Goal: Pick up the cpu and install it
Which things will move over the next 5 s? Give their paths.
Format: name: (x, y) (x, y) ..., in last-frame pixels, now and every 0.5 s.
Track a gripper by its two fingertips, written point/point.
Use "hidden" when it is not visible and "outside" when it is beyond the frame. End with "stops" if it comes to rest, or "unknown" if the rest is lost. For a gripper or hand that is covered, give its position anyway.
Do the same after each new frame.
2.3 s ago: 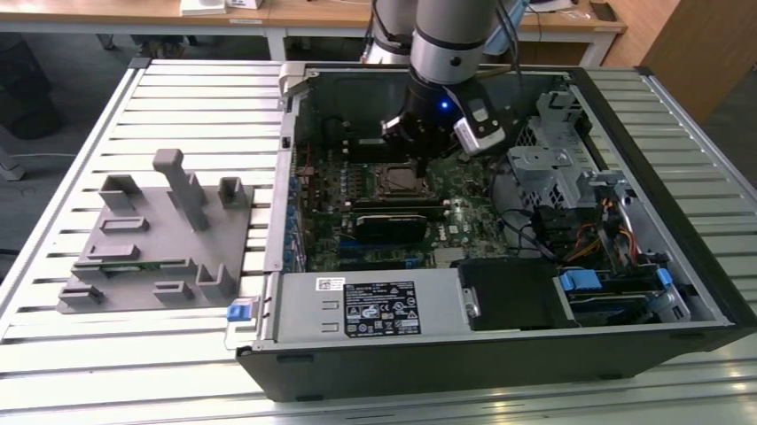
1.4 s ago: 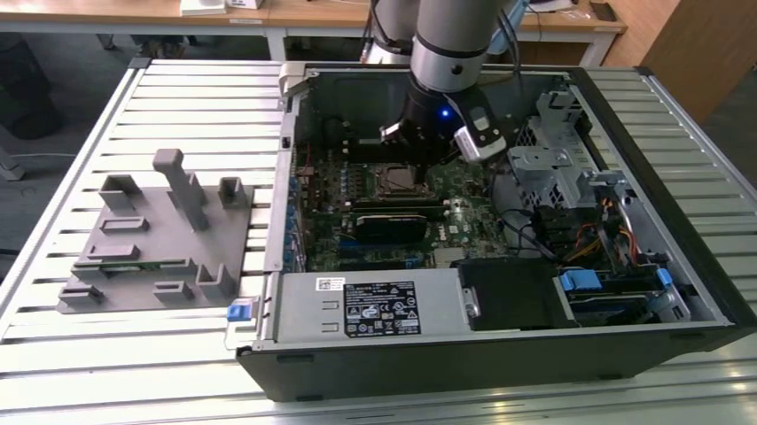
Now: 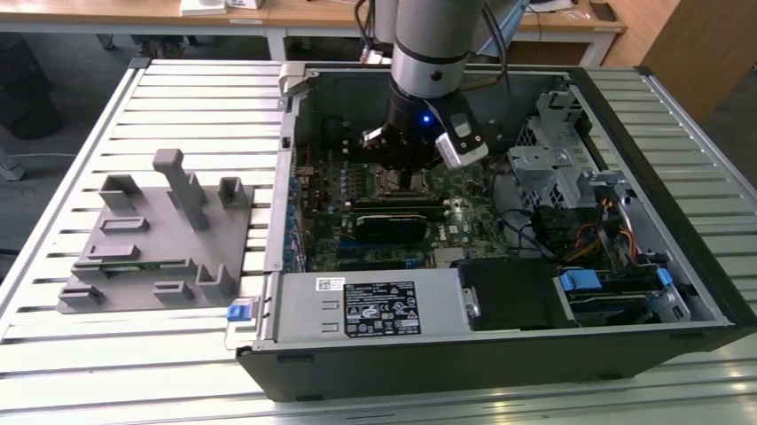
gripper: (404, 189)/(403, 189) (402, 190)/(402, 190) (401, 192)/(400, 192) (399, 195)/(399, 195) (398, 198)/(398, 198) (398, 198)/(397, 198) (393, 198)/(393, 198) (390, 201)/(390, 201) (389, 201)/(389, 201) (387, 201)/(386, 201) (383, 202)/(382, 202)

